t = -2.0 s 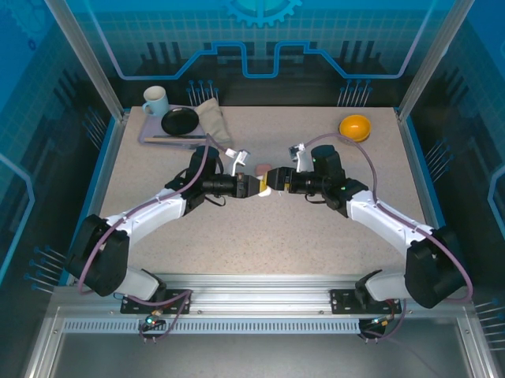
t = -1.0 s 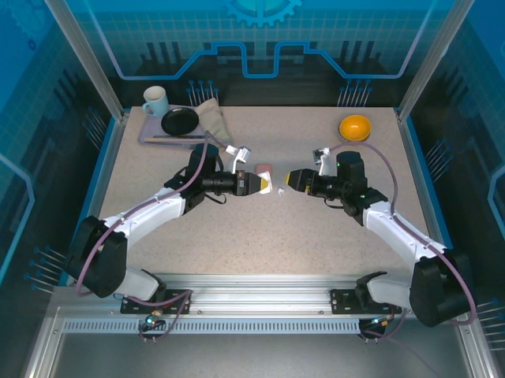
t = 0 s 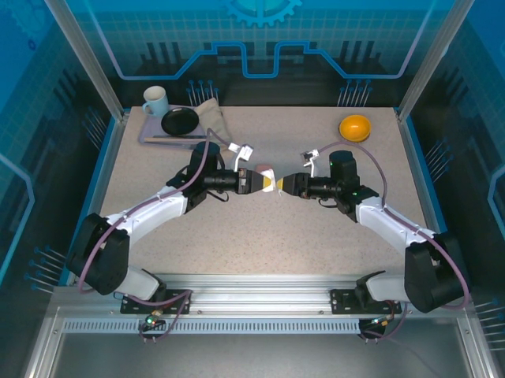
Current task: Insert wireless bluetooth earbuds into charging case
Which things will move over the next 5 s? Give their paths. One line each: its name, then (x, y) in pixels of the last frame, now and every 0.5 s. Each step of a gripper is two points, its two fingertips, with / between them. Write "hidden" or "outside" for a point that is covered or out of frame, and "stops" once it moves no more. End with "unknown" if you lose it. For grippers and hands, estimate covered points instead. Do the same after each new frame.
robot's left gripper: (267, 179)/(270, 180) (270, 177)/(272, 178) (270, 176)/(273, 177) (265, 174)/(275, 178) (255, 172)/(266, 181) (253, 190)/(262, 196) (256, 190)/(262, 193) stops
robot's right gripper: (280, 181)/(285, 183) (277, 178)/(281, 180) (278, 178)/(278, 178) (280, 173)/(280, 173) (289, 173)/(289, 173) (279, 179)/(279, 179) (274, 184)/(274, 184) (274, 182)/(274, 182) (273, 181)/(273, 181) (274, 181)/(274, 181) (295, 161)/(305, 156)

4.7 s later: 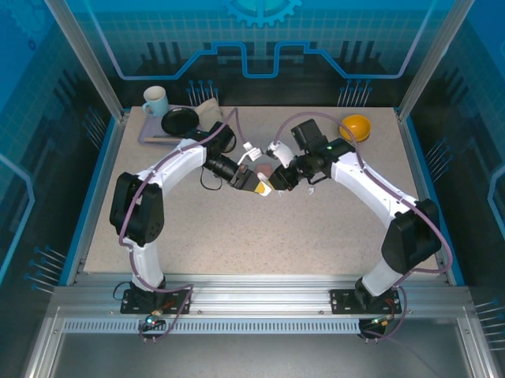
white charging case: (264, 185) (260, 175) (256, 165) (257, 172) (245, 167) stops
robot's left gripper: (261, 192)/(262, 193) (256, 184)/(259, 186) (255, 168)/(258, 172) (257, 172)/(262, 177) (245, 166)/(250, 171) stops
robot's right gripper: (274, 181)/(277, 178) (303, 156)/(315, 153) (311, 166)/(324, 170) (300, 179)/(314, 183) (284, 179)/(299, 184) (282, 184)/(296, 188) (280, 185)/(293, 189) stops

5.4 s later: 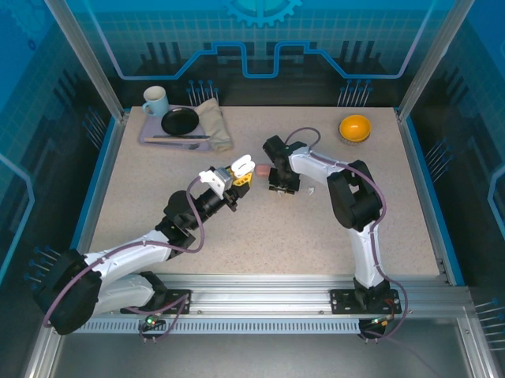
white charging case: (243, 166) (244, 167) (244, 168) (245, 168) (245, 165) (249, 160) (261, 153) (263, 149) (265, 147) stops
white earbud: (280, 191) (281, 192) (281, 190) (280, 187) hidden hidden hidden (267, 144) (263, 146) stops
robot's left gripper: (243, 166)/(248, 171) (244, 167)/(249, 171) (244, 167)/(249, 172) (245, 167)/(250, 172) (244, 165)/(249, 169) (248, 160)/(253, 165) (261, 153)/(266, 157) (266, 148)/(271, 153) stops
robot's right gripper: (281, 187)/(290, 189) (283, 188)/(290, 189) (282, 186)/(288, 187) (284, 179)/(289, 180) (293, 160)/(299, 162) (307, 134)/(313, 137) (289, 129)/(295, 129) (279, 134)/(284, 133) (272, 135)/(277, 135) (270, 141)/(275, 140) (268, 139)/(273, 139)

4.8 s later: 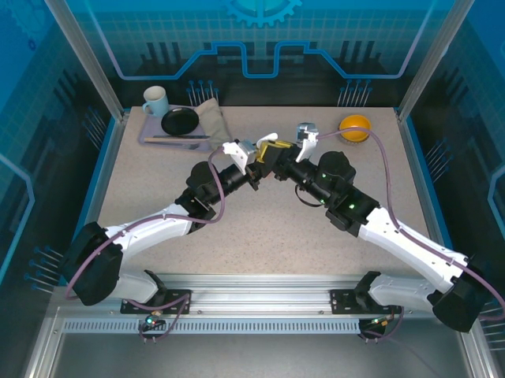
robot's right gripper: (269, 140)/(274, 140) (269, 141)/(273, 141) (271, 144)/(276, 143) (272, 144)/(277, 143) (270, 145)/(274, 144) (275, 146)/(279, 145) stops

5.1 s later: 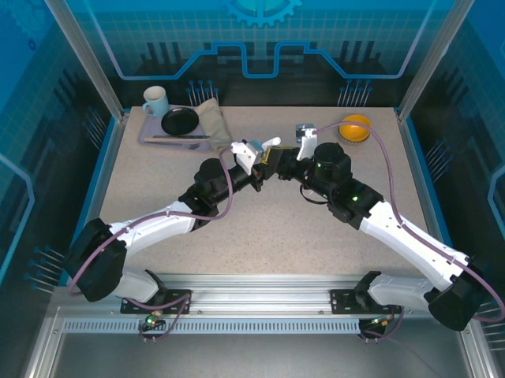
white charging case: (271, 148) (271, 149) (271, 148) (271, 148) (271, 148) (270, 150) (274, 160) (276, 168) stops
white earbud: hidden hidden hidden hidden hidden (267, 151) (270, 161) (272, 167) hidden hidden hidden
robot's left gripper: (272, 149)/(276, 154) (271, 149)/(276, 154) (271, 149)/(276, 154) (271, 149)/(276, 154) (271, 149)/(276, 154) (271, 149)/(276, 153) (277, 161)/(281, 167) (280, 168)/(283, 173) stops
robot's right gripper: (274, 146)/(279, 146) (271, 145)/(279, 146) (269, 144)/(278, 144) (270, 141)/(280, 143) (270, 140)/(281, 143) (276, 141)/(287, 145) (288, 141)/(300, 145) (283, 155)/(295, 159) (273, 161)/(285, 165) (276, 161)/(289, 165) (271, 164)/(284, 168)

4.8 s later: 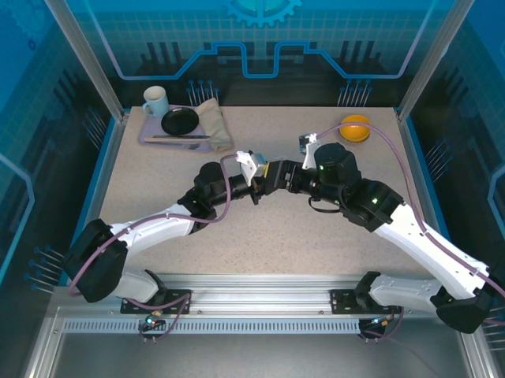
white charging case: (276, 167) (275, 163) (273, 161) (274, 162) (272, 166) (264, 169) stops
white earbud: hidden hidden hidden hidden (268, 170) (260, 172) stops
robot's left gripper: (279, 167)/(283, 172) (277, 164)/(280, 169) (274, 161)/(278, 166) (277, 163)/(281, 169) (272, 167)/(276, 172) (265, 169)/(269, 174) stops
robot's right gripper: (272, 163)/(285, 167) (267, 162)/(281, 166) (264, 158)/(278, 161) (281, 147)/(294, 152) (314, 161)/(328, 168) (312, 188)/(325, 191) (311, 183)/(323, 186) (311, 187)/(322, 189) (314, 186)/(322, 188) stops

